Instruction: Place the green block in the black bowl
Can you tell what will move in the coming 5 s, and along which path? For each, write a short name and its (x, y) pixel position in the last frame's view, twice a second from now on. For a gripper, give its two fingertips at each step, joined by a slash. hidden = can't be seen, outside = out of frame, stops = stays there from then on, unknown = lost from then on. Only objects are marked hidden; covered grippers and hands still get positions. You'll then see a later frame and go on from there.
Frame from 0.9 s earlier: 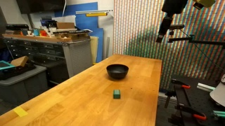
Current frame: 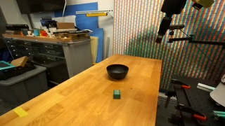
green block: (117, 94) (117, 94) (117, 94) (117, 94) (117, 94) (117, 94) (117, 94) (117, 95) (117, 95) (116, 94) (113, 85)
gripper: (160, 36)/(158, 42) (150, 42)/(150, 49) (137, 53)/(139, 61) (126, 60)/(128, 69) (121, 70)/(122, 80) (119, 80)/(121, 90) (119, 86)/(120, 97) (117, 87)/(118, 98) (117, 92)/(118, 97) (116, 91)/(117, 96) (114, 84)/(114, 88)

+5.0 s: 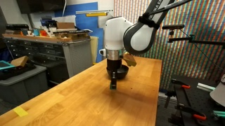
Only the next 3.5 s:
green block: (113, 85) (112, 71) (113, 64) (117, 64) (117, 68) (117, 71) stops
gripper: (114, 84)/(114, 88) (112, 70)/(111, 74) (115, 62)/(113, 65) (119, 63)/(116, 65) (119, 68)/(117, 70) (119, 67)/(115, 70) (121, 63)/(115, 67) (122, 55)/(116, 59)

